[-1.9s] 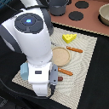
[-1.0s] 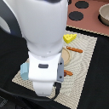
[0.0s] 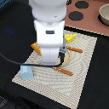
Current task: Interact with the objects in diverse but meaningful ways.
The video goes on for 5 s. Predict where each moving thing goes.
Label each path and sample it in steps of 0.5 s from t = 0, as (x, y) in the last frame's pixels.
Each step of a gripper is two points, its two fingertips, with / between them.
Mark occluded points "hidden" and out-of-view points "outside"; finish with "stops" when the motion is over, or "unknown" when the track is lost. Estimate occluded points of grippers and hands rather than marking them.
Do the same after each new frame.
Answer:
brown toy sausage: hidden (57, 40) (58, 33) (57, 29) (56, 26) (53, 26) (49, 24) (47, 24) (45, 27) (44, 29) (43, 29)
gripper: (49, 50)/(49, 47) (53, 41)/(53, 38) (54, 33)/(54, 30) (55, 28)/(54, 26) (54, 26)/(53, 24) (50, 27)/(49, 24) (46, 25)/(46, 23) (43, 24)/(43, 22) (44, 25)/(42, 20) (48, 24)/(44, 16) (58, 20)/(53, 12)

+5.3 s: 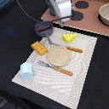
yellow cheese wedge: (69, 38) (69, 38) (69, 38) (69, 38) (69, 38) (70, 39) (73, 40) (76, 40) stops
gripper: (63, 23)/(58, 14) (71, 30)/(65, 21) (74, 36)/(68, 27) (71, 38)/(66, 29) (69, 42)/(64, 32) (68, 43)/(65, 35) (68, 42)/(67, 40) (68, 41)/(68, 41) (68, 41)/(68, 41) (69, 41)/(68, 38) (76, 41)/(72, 32)

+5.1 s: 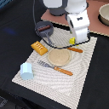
yellow cheese wedge: (76, 40) (76, 40) (76, 40) (76, 40) (76, 41) (75, 40) (76, 39) (74, 29) (67, 23) (63, 23) (59, 24)
gripper: (78, 41)/(73, 31) (82, 40)/(74, 31) (83, 39)/(72, 33) (83, 42)/(72, 36) (82, 43)/(71, 37) (80, 42)/(73, 38) (82, 40)/(75, 36) (79, 31)/(73, 26) (72, 24)/(65, 20) (68, 25)/(61, 21) (63, 26)/(57, 22)

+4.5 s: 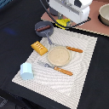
yellow cheese wedge: (63, 23) (59, 24) (56, 24) (53, 22) (50, 21) (47, 20) (44, 22) (44, 25) (45, 30) stops
gripper: (68, 25)/(61, 21) (63, 26)/(57, 22) (61, 25)/(54, 21) (58, 24)/(52, 20) (55, 23)/(49, 19) (52, 22)/(46, 18) (49, 23)/(43, 19) (50, 25)/(41, 19) (50, 23)/(41, 17) (44, 23)/(43, 15) (38, 27)/(42, 19)

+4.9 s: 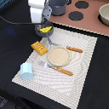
gripper: (40, 26)/(43, 17) (35, 33)/(40, 24) (34, 36)/(40, 27) (33, 35)/(42, 27) (32, 35)/(42, 27) (32, 34)/(41, 27) (32, 35)/(41, 28) (32, 37)/(41, 30) (32, 38)/(41, 30) (31, 37)/(41, 30) (29, 36)/(39, 30)

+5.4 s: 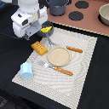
brown toy sausage: (43, 29) (43, 28) (43, 28) (43, 28) (44, 28) (46, 28) (51, 22) hidden hidden hidden (74, 12)
yellow cheese wedge: (46, 30) (46, 30) (46, 30) (46, 30) (47, 30) (48, 29) (52, 23) (59, 14) (65, 12) (71, 12) (76, 12)
small gray frying pan: (44, 30) (44, 30) (44, 30) (44, 31) (45, 31) (46, 30) (51, 24) (58, 15) (64, 13) (70, 14) (75, 14)
gripper: (29, 37)/(39, 30) (31, 38)/(40, 31) (32, 39)/(41, 31) (33, 37)/(40, 32) (36, 35)/(37, 34) (37, 34)/(37, 34) (42, 25)/(42, 25) (48, 17)/(49, 17) (56, 14)/(56, 14) (62, 16)/(62, 15) (67, 16)/(67, 16)

